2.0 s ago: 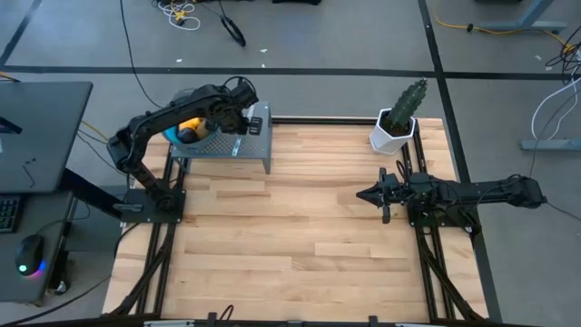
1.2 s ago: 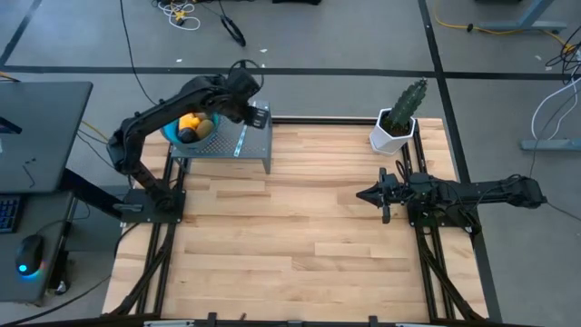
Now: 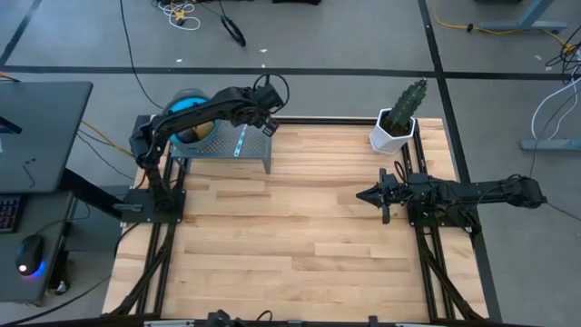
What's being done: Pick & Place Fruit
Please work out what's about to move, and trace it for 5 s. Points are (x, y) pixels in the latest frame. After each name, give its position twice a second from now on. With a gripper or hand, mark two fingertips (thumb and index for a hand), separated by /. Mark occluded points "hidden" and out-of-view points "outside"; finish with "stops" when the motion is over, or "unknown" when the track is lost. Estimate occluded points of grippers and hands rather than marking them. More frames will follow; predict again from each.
robot's left gripper: (255, 113)/(259, 117) (254, 111)/(254, 112) (257, 115)/(257, 115) (254, 114)/(254, 115) (255, 113)/(255, 114) (252, 116)/(252, 116) (252, 115)/(252, 115) (250, 115)/(250, 115) (251, 115)/(251, 116) (250, 110)/(250, 110) (259, 146)/(259, 146)

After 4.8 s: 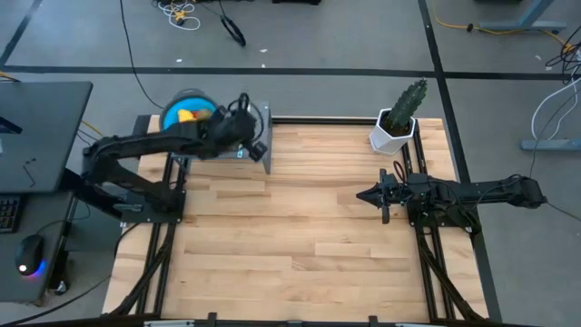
robot's left gripper: (254, 124)/(255, 125) (255, 171)/(255, 172) (240, 197)/(240, 197) (230, 199)/(230, 199) (234, 191)/(233, 192) stops
robot's right gripper: (356, 196)/(356, 195) (356, 191)/(356, 190) (358, 180)/(358, 180) (358, 178)/(358, 177) (356, 187)/(357, 186) (356, 193)/(356, 192) (358, 193)/(358, 192) (358, 186)/(358, 186) stops

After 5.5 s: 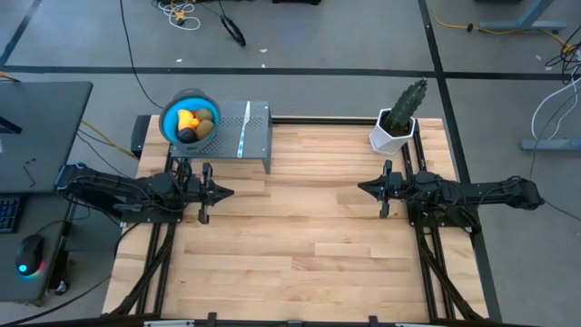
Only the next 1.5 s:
human hand: outside (3, 310)/(18, 302) (12, 241)/(32, 233) (16, 243)/(35, 236)

